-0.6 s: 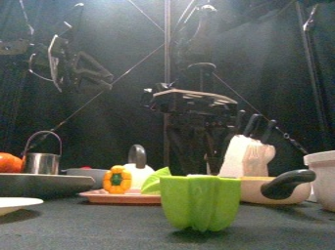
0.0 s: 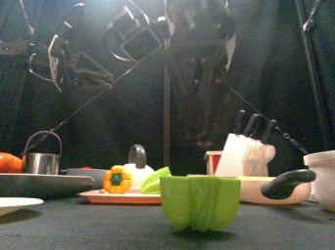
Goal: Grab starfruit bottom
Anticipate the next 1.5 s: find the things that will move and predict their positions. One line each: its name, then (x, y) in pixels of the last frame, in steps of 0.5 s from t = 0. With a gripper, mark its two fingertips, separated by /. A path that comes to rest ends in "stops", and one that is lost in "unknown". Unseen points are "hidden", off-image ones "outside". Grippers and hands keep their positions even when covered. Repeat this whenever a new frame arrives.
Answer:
right gripper: (202, 145)/(207, 144) (191, 171)/(196, 170) (183, 180)/(187, 176) (187, 192)/(191, 182)

